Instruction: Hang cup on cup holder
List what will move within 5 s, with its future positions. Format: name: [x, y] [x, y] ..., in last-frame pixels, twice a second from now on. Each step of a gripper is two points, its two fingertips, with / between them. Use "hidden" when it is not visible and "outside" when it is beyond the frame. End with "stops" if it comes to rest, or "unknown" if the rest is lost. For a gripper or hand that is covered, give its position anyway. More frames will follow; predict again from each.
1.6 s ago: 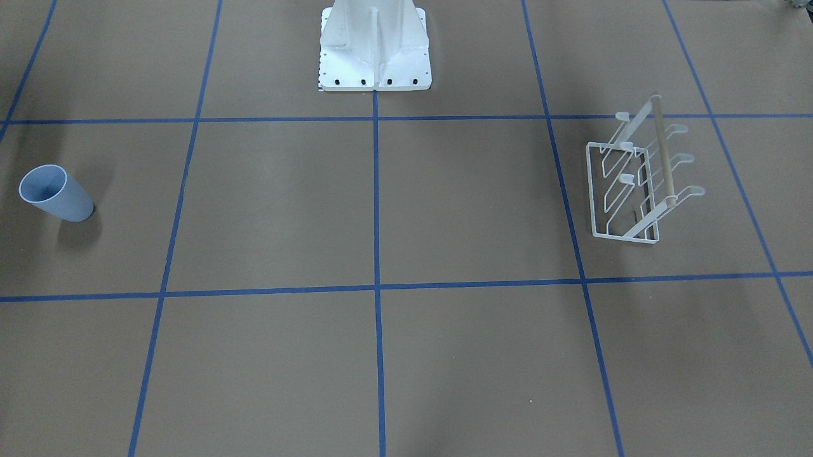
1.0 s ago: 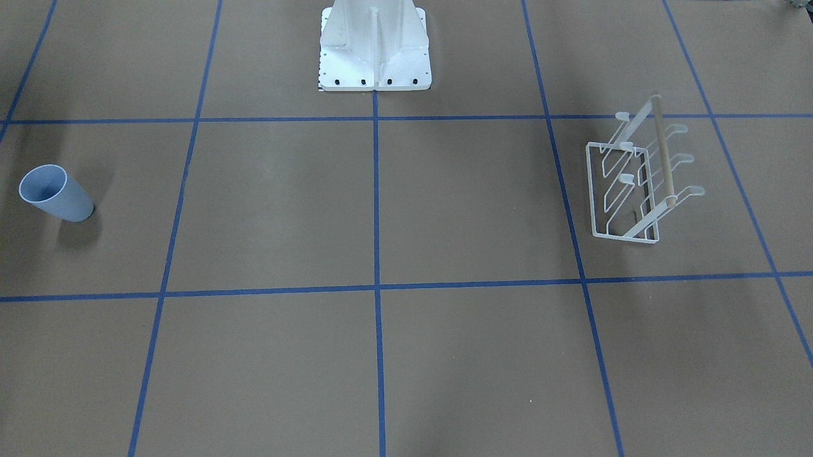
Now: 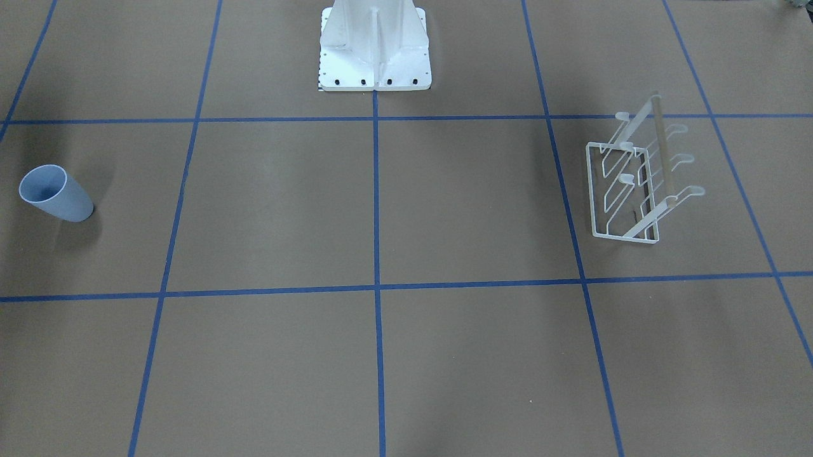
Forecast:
light blue cup: [57, 193] [57, 193] [57, 193] [57, 193] [59, 193] [69, 191] [80, 189] [99, 192] [129, 197] [157, 177] [204, 126]
robot's left gripper: outside outside outside outside outside outside outside outside outside [784, 199]/[748, 183] [687, 173]/[671, 145]
robot's right gripper: outside outside [18, 187]/outside [43, 188]/outside [46, 190]/[2, 211] [38, 198]/[20, 207] [45, 196]/[43, 197] [67, 198]/[64, 199] [95, 200]/[93, 201] [134, 176]/[132, 178] [187, 130]/[186, 132]

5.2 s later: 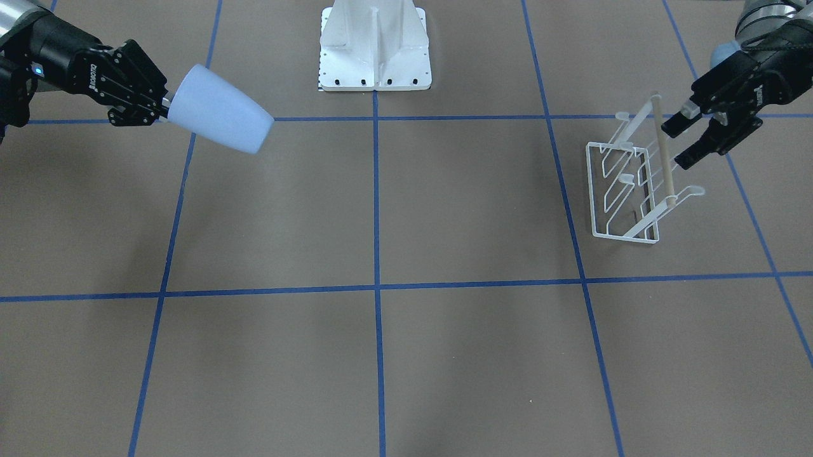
light blue cup: [220, 109] [253, 74] [287, 38] [320, 3] [329, 2] [339, 1] [346, 0] stops
robot's left gripper: [656, 160]/[646, 127] [555, 104]/[563, 60] [468, 41]/outside [422, 22]/outside [398, 11]/outside [382, 4]/outside outside outside stops
robot's right gripper: [202, 113]/[202, 115] [243, 64]/[243, 67] [276, 29]/[276, 32] [301, 8]/[301, 11] [306, 3]/[306, 6] outside outside/[321, 0] stops

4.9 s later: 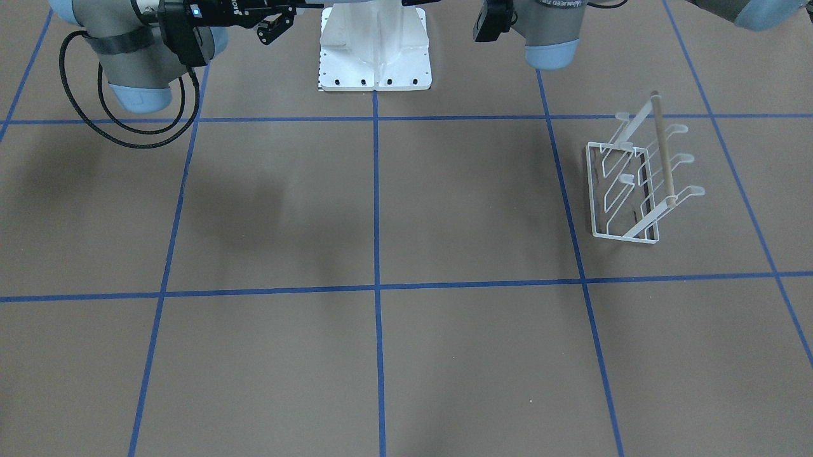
light blue cup: [348, 0] [353, 0] [357, 0] [378, 15] [439, 70] [514, 103] [590, 133] [651, 158] [649, 160] [646, 163] [643, 166]
robot's left gripper: outside outside outside [390, 4]/outside [460, 70]/[446, 40] [541, 123]/[516, 102] [637, 150]/[602, 140] [690, 142]/[647, 139] [701, 138]/[657, 139] [678, 147]/[637, 149] [665, 155]/[624, 157]
robot's right gripper: outside outside/[326, 4] outside/[312, 28] [229, 36]/[233, 92] [94, 185]/[69, 217] outside outside outside outside outside outside

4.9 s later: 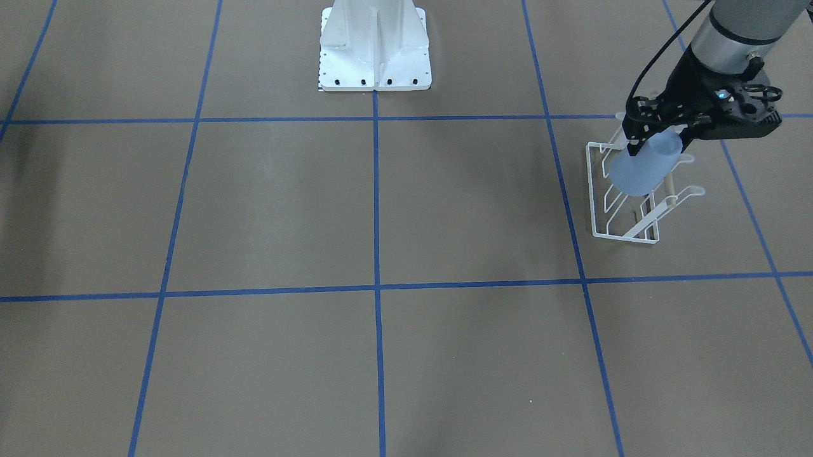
light blue cup: [644, 165] [641, 170] [638, 176] [635, 183] [631, 190] [624, 192] [615, 193] [607, 193] stops
robot's left gripper: [667, 154]/[627, 156] [663, 160]/[622, 161] [665, 164]/[625, 165] [663, 174]/[623, 175] [659, 183]/[620, 184] [661, 177]/[609, 177] [681, 166]/[624, 163] outside/[749, 167] outside outside outside

